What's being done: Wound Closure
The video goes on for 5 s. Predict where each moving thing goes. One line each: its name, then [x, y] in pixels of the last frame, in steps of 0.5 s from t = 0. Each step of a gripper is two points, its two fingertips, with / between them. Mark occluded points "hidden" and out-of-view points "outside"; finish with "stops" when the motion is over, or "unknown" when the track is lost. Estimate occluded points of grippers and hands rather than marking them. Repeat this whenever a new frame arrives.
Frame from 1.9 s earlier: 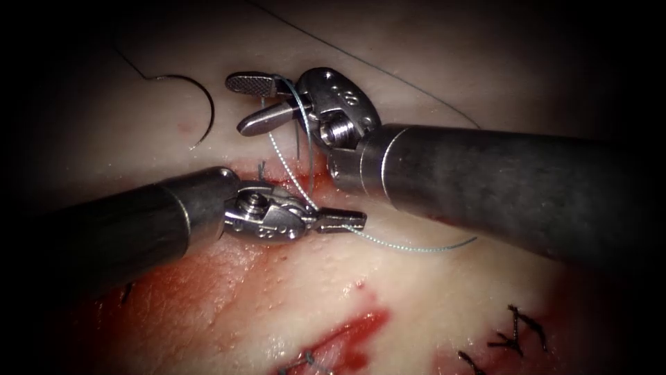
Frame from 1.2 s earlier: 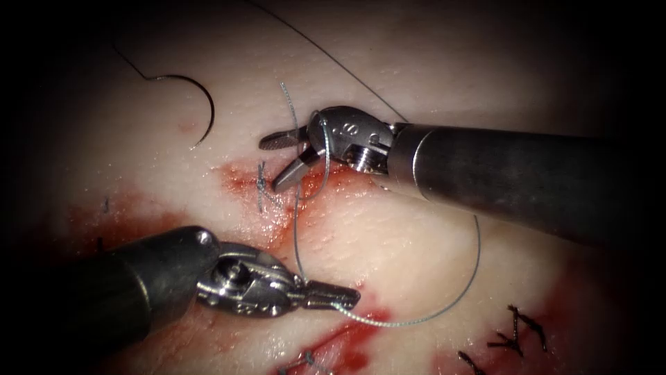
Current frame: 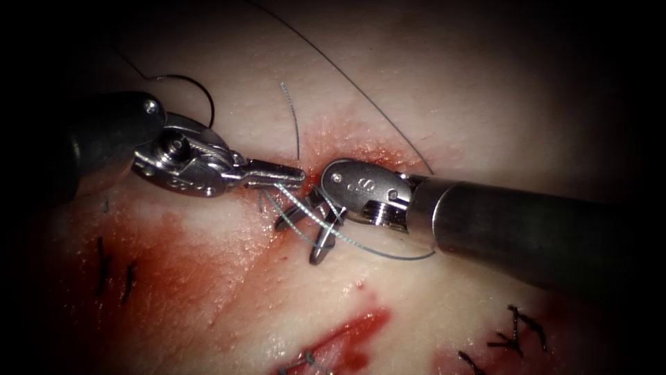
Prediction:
blue-green suture thread: [336, 167] [319, 151] [317, 130] [321, 133] [324, 135] [325, 135] [325, 120] [339, 144] [333, 128] [331, 133] [324, 132]
left gripper: [305, 173]/[302, 182] [296, 115]/[295, 125] [273, 117]/[276, 125] [269, 107]/[273, 116] [265, 98]/[271, 107] [269, 93]/[275, 102] [279, 118]/[284, 128] [271, 170]/[278, 178] [258, 121]/[265, 128] [271, 98]/[277, 106] [284, 121]/[289, 130]
right gripper: [277, 228]/[314, 262] [261, 225]/[299, 265] [263, 147]/[287, 192] [270, 152]/[293, 195] [276, 157]/[298, 199] [279, 162]/[301, 202] [286, 117]/[304, 155] [290, 98]/[308, 134] [287, 115]/[304, 155] [281, 143]/[302, 183] [244, 131]/[261, 174]

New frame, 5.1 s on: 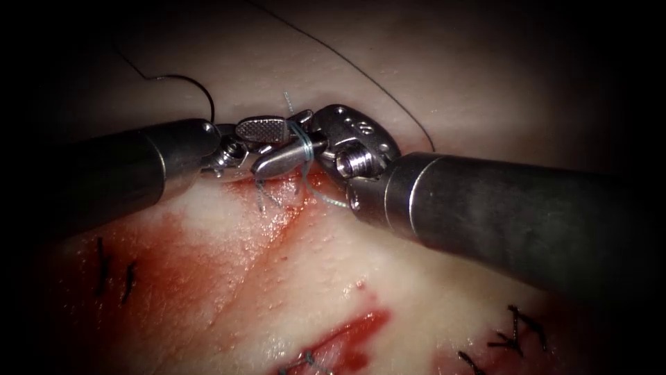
blue-green suture thread: [323, 131] [312, 120] [317, 129] [326, 137] [332, 140] [331, 138] [329, 135] [330, 136] [335, 139] [331, 136] [315, 129]
left gripper: [286, 126]/[291, 134] [309, 159]/[313, 168] [316, 192]/[318, 200] [322, 197]/[324, 206] [324, 188]/[326, 198] [328, 181]/[330, 191] [332, 182]/[335, 192] [331, 184]/[334, 194] [317, 184]/[319, 195] [292, 149]/[294, 161] [277, 65]/[279, 76]
right gripper: [236, 129]/[253, 172] [248, 85]/[260, 135] [263, 98]/[278, 147] [275, 108]/[286, 149] [287, 112]/[291, 146] [291, 109]/[289, 139] [287, 100]/[280, 123] [283, 104]/[278, 116] [287, 130]/[286, 136] [293, 156]/[291, 164] [299, 183]/[297, 190]

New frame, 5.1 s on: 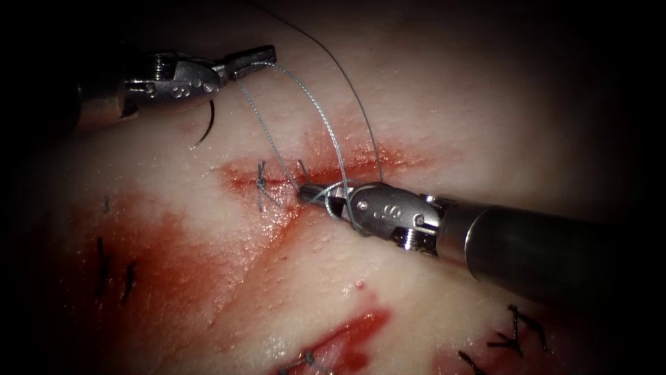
blue-green suture thread: [312, 127] [287, 107] [286, 107] [289, 109] [295, 113] [290, 113] [282, 110] stops
right gripper: [300, 189]/[298, 196] [288, 207]/[286, 216] [285, 246]/[283, 255] [281, 295]/[280, 304] [279, 347]/[278, 355] [292, 321]/[288, 339] [334, 202]/[317, 255] [348, 182]/[329, 228] [352, 184]/[333, 227] [353, 204]/[343, 227] [337, 215]/[333, 225]

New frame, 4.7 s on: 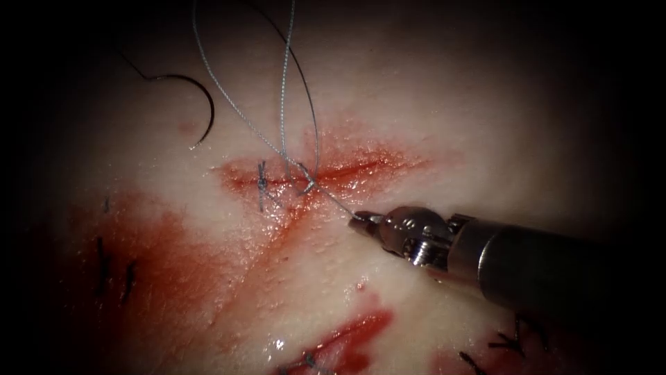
blue-green suture thread: [284, 110] [284, 107] [289, 106] [287, 114] [286, 117] [280, 125] [274, 132] [272, 145] [275, 166] [273, 181] [268, 194]
left gripper: outside outside outside outside outside outside outside outside [270, 90]/[277, 103] [278, 145]/[284, 159] [293, 238]/[297, 251]
right gripper: [355, 214]/[350, 223] [326, 217]/[322, 226] [299, 239]/[295, 247] [288, 256]/[284, 264] [289, 261]/[284, 269] [290, 268]/[286, 276] [292, 275]/[287, 282] [298, 277]/[290, 294] [309, 272]/[294, 312] [319, 228]/[300, 274] [330, 158]/[308, 197]

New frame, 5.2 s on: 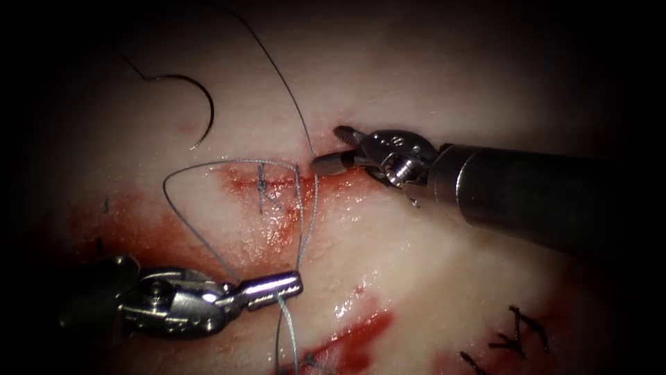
curved suture needle: [197, 105] [197, 105] [201, 109] [211, 119] [218, 126] [225, 133] [228, 136] [228, 136] [216, 120] [342, 120] [435, 139]
blue-green suture thread: [266, 199] [267, 198] [283, 194] [307, 192] [308, 205] [309, 217] [310, 222] [310, 222] [307, 229] [309, 241] [303, 246]
left gripper: [299, 275]/[302, 289] [294, 274]/[297, 287] [288, 269]/[292, 282] [282, 264]/[286, 277] [281, 263]/[285, 276] [280, 262]/[283, 275] [280, 261]/[283, 275] [281, 262]/[284, 276] [281, 262]/[284, 276] [278, 257]/[281, 271] [263, 245]/[266, 258]
right gripper: [334, 130]/[311, 167] [316, 120]/[296, 138] [370, 141]/[365, 146] [467, 160]/[461, 173] [452, 137]/[443, 168] [437, 115]/[425, 163] [346, 74]/[350, 126] [257, 98]/[276, 143] [241, 128]/[248, 141] [362, 138]/[364, 151] [455, 146]/[454, 172]

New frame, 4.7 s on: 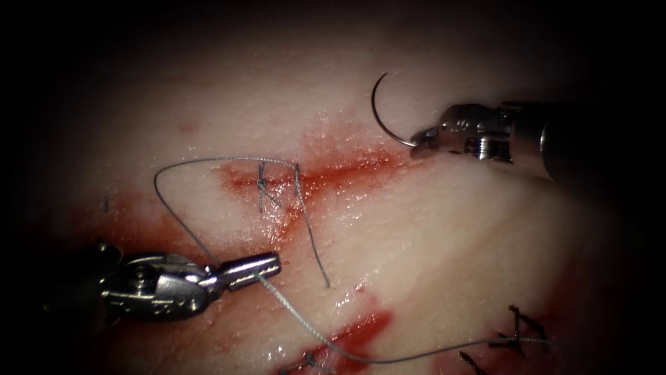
curved suture needle: [392, 120] [463, 151] [506, 170] [506, 170] hidden hidden hidden hidden hidden [506, 170] [506, 170]
blue-green suture thread: [310, 246] [299, 246] [295, 248] [300, 252] [305, 256] [310, 259] [316, 249] [323, 242] [328, 240] [332, 244] [337, 250]
left gripper: [277, 255]/[280, 269] [253, 238]/[257, 251] [248, 233]/[251, 246] [270, 246]/[272, 259] [290, 261]/[290, 272] [309, 275]/[308, 284] [296, 255]/[292, 265] [273, 221]/[271, 232] [271, 201]/[268, 212] [282, 194]/[279, 205] [280, 190]/[276, 201]
right gripper: [410, 142]/[411, 155] [485, 149]/[482, 184] [484, 144]/[480, 194] [375, 130]/[375, 179] [278, 133]/[278, 164] [181, 137]/[181, 150] [185, 103]/[186, 113] [224, 91]/[225, 101] [235, 102]/[237, 111] [214, 118]/[230, 149] [242, 163]/[267, 196]

